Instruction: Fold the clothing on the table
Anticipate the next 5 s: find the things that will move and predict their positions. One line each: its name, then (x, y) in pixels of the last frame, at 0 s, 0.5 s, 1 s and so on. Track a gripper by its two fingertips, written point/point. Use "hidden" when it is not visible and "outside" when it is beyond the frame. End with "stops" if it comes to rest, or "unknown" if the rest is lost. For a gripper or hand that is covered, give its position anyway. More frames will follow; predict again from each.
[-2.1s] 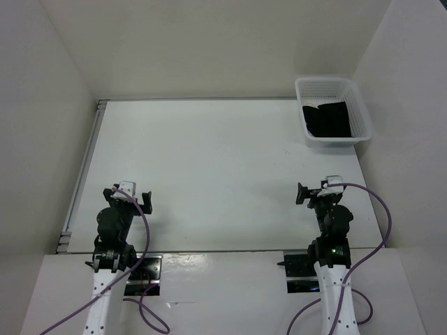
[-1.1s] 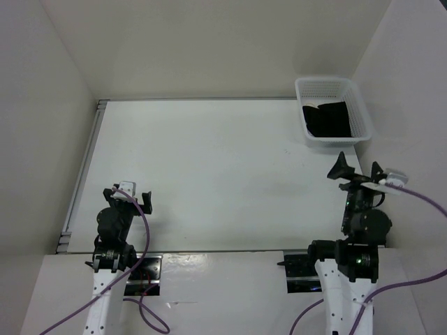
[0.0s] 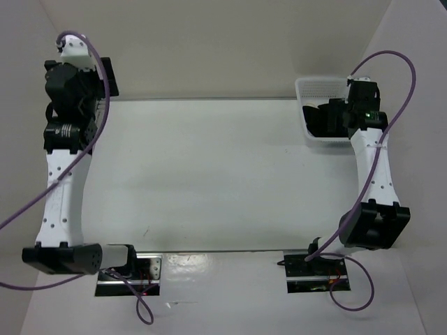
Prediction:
black cloth garment: (328, 120) (328, 120) (328, 120) (328, 120) (320, 123) (281, 143) (242, 162) (213, 177) (211, 178) stops
robot's left gripper: (75, 76)/(109, 73) (108, 127)/(134, 128) (116, 132)/(140, 134) (108, 139)/(131, 138) (101, 145)/(125, 143) (106, 144)/(130, 143) (109, 148)/(132, 148) (108, 156)/(133, 157) (154, 165)/(169, 172) (172, 163)/(182, 168) (191, 160)/(200, 167)
robot's right gripper: (336, 126)/(365, 127) (329, 128)/(353, 130) (319, 127)/(340, 130) (316, 123)/(335, 124) (320, 119)/(320, 119) (331, 83)/(331, 83) (253, 91)/(258, 87) (284, 142)/(305, 136) (273, 157)/(292, 147) (274, 158)/(294, 148) (276, 159)/(296, 149)

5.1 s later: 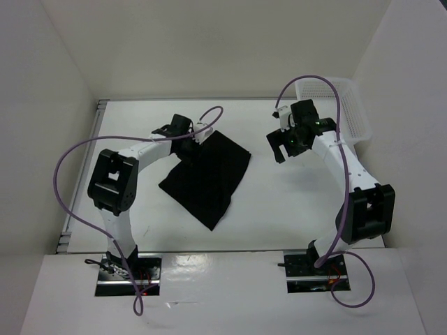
black cloth garment: (209, 179) (209, 179) (201, 176) stops
robot's left gripper: (191, 158)/(200, 165) (198, 162)/(202, 164) (172, 156)/(174, 157) (171, 161)/(176, 162) (160, 160)/(165, 161) (146, 159)/(153, 159) (141, 162)/(149, 162) (142, 162)/(149, 163) stops
robot's right gripper: (277, 159)/(297, 149) (278, 160)/(298, 151) (268, 148)/(287, 139) (211, 158)/(225, 145) (210, 163)/(225, 151) (208, 166)/(221, 156) (213, 160)/(215, 159) (213, 160)/(218, 156) (215, 160)/(221, 155) (228, 149)/(235, 144) (222, 149)/(229, 144)

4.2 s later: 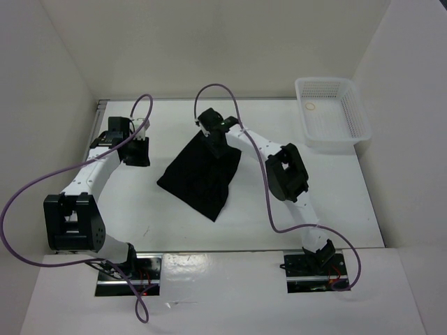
black cloth garment: (201, 174) (201, 175) (201, 175) (200, 176) (201, 175) (202, 174) (202, 174) (204, 173) (217, 170) (221, 169) (221, 169)
robot's left gripper: (142, 163)/(150, 163) (144, 165)/(151, 165) (143, 165)/(150, 166) (143, 165)/(150, 166) (143, 165)/(150, 166) (144, 166)/(151, 166) (144, 166)/(151, 166) (144, 166)/(151, 166) (147, 167)/(154, 167) (146, 167)/(156, 169) (112, 158)/(138, 160)
robot's right gripper: (220, 155)/(227, 149) (225, 148)/(232, 143) (215, 150)/(223, 146) (207, 157)/(214, 152) (212, 156)/(218, 152) (217, 153)/(224, 149) (219, 153)/(220, 152) (229, 152)/(229, 152) (261, 148)/(262, 147) (269, 162)/(284, 153) (229, 169)/(245, 156)

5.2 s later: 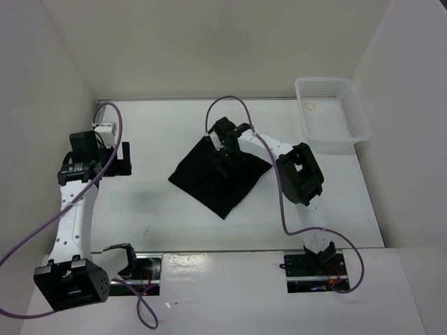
black cloth garment: (221, 169) (216, 164) (212, 160) (219, 155) (237, 150) (244, 148) (241, 148) (235, 150) (233, 155) stops
robot's left gripper: (104, 166)/(130, 166) (94, 170)/(120, 166) (94, 170)/(120, 166) (94, 170)/(120, 166) (96, 169)/(122, 166) (98, 169)/(124, 166) (98, 169)/(124, 166) (98, 169)/(124, 166) (107, 167)/(131, 166) (152, 145)/(169, 147) (169, 142)/(183, 143)
robot's right gripper: (225, 177)/(240, 164) (210, 184)/(223, 169) (203, 173)/(220, 162) (238, 159)/(258, 154) (233, 153)/(252, 144) (246, 187)/(259, 171) (238, 195)/(250, 179) (213, 199)/(223, 186) (186, 183)/(194, 167) (257, 148)/(274, 142) (260, 156)/(278, 147)

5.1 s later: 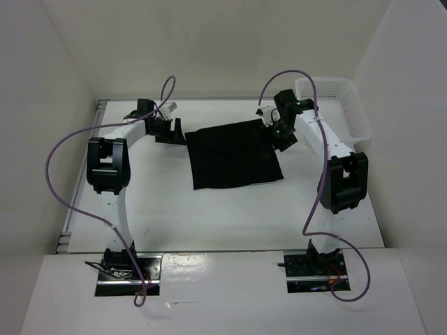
black cloth garment: (233, 155) (233, 155) (233, 155) (234, 159) (230, 162) (225, 165) (225, 165) (224, 166) (216, 171) (208, 179) (205, 184)
robot's left gripper: (173, 142)/(186, 143) (182, 134)/(194, 135) (184, 134)/(192, 135) (188, 148)/(188, 148) (176, 156)/(177, 156) (177, 162)/(179, 162) (178, 163)/(182, 165) (168, 159)/(178, 163) (162, 162)/(172, 165) (158, 162)/(169, 166) (158, 163)/(169, 166)
robot's right gripper: (262, 159)/(280, 151) (266, 159)/(284, 150) (267, 160)/(285, 150) (267, 162)/(285, 152) (250, 128)/(267, 121) (233, 134)/(248, 128) (230, 130)/(245, 123) (230, 128)/(245, 123) (225, 131)/(231, 128) (197, 143)/(199, 142) (175, 158)/(185, 143)

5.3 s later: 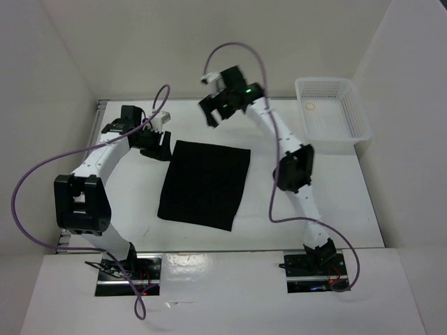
black cloth garment: (205, 184) (205, 184) (205, 184) (205, 184) (204, 186) (203, 187) (203, 188) (203, 190) (203, 191) (204, 178) (206, 165)
robot's left gripper: (160, 155)/(173, 159) (171, 147)/(182, 149) (170, 141)/(181, 144) (172, 140)/(182, 143) (179, 145)/(184, 147) (180, 151)/(180, 151) (173, 155)/(173, 155) (172, 157)/(172, 157) (172, 158)/(172, 158) (173, 144)/(173, 144) (172, 136)/(172, 136)
robot's right gripper: (209, 124)/(224, 111) (260, 159)/(278, 150) (264, 162)/(281, 152) (265, 162)/(283, 152) (265, 162)/(284, 152) (258, 162)/(275, 156) (230, 163)/(247, 157) (231, 155)/(245, 150) (235, 153)/(239, 152) (236, 138)/(236, 138) (246, 123)/(246, 123)

